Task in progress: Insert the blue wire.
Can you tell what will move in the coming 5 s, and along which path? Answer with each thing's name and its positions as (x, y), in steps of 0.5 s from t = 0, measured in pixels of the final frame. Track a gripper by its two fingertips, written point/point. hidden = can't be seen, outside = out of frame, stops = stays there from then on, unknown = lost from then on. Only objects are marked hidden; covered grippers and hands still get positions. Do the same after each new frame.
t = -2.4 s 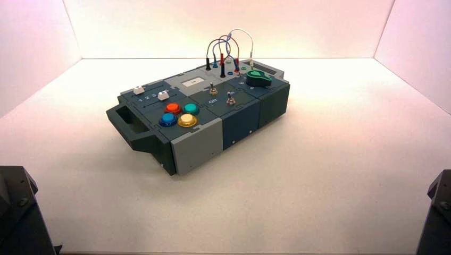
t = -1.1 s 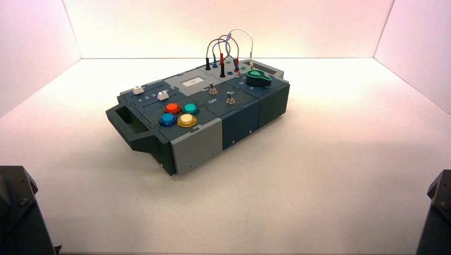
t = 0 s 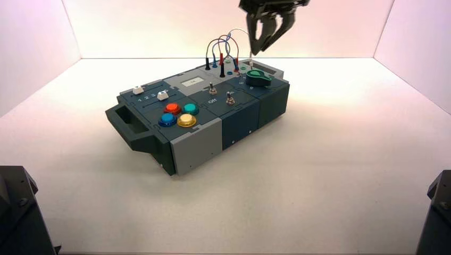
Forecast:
robot's right gripper: (250, 47)/(273, 38) (233, 49)/(255, 39) (227, 48)/(249, 39) (224, 52)/(246, 42) (222, 56)/(243, 46) (223, 58)/(243, 48) (226, 60)/(244, 51) (228, 61)/(243, 53) (234, 59)/(241, 56) (236, 58)/(240, 56) (233, 53)/(236, 52)

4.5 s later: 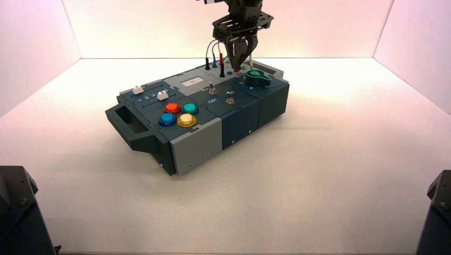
blue wire plug: (238, 67) (235, 60) (236, 53) (233, 52) (229, 54) (226, 52) (226, 54) (228, 59) (227, 61) (227, 62) (228, 66)
robot's right gripper: (237, 58)/(240, 57) (233, 54)/(236, 53) (236, 38)/(240, 36) (231, 45)/(235, 44) (226, 43)/(230, 42) (223, 43)/(228, 42) (223, 45)/(227, 44) (223, 49)/(228, 49) (223, 50)/(228, 50) (223, 51)/(227, 50) (224, 58)/(228, 57)

